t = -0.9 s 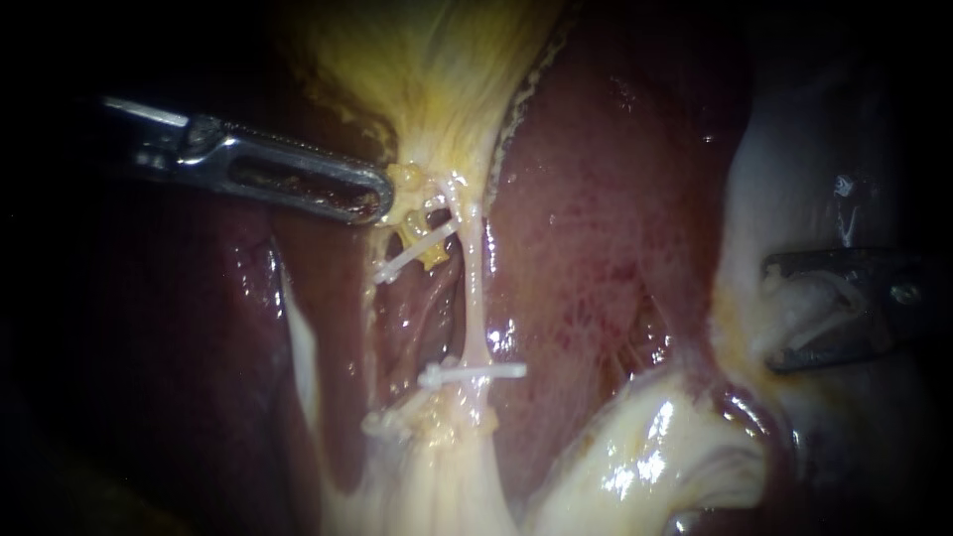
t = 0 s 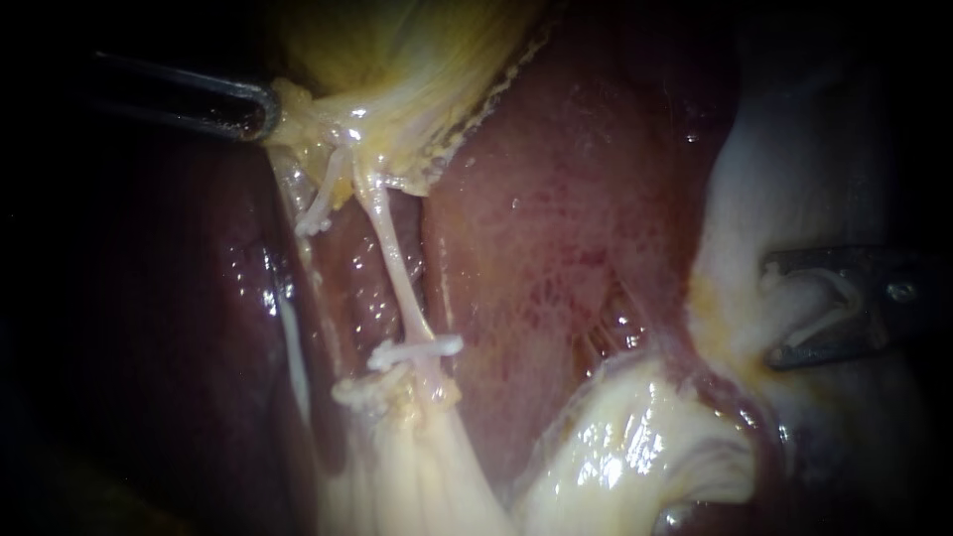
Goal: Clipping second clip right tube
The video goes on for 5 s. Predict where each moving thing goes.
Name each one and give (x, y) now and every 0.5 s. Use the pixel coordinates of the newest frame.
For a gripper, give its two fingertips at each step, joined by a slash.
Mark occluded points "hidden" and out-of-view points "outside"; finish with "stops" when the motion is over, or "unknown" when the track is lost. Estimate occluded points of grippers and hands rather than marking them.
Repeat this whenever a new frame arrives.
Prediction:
white surgical clip: (810, 307) (764, 313) (718, 319) (657, 316) (584, 306) (527, 293) (480, 284) (435, 307) (415, 329) (405, 348) (399, 350)
left gripper: (278, 116)/(278, 103) (279, 117)/(279, 104) (280, 119)/(280, 105) (281, 121)/(281, 107) (283, 121)/(283, 107) (285, 122)/(285, 109) (288, 124)/(288, 110) (292, 124)/(291, 110) stops
right gripper: (762, 262)/(770, 360) (716, 274)/(717, 370) (669, 286)/(665, 380) (609, 290)/(597, 376) (541, 283)/(519, 355) (489, 275)/(461, 334) (439, 272)/(414, 322) (392, 297)/(376, 362) (362, 313)/(365, 383) (350, 342)/(357, 405) (340, 356)/(345, 386)

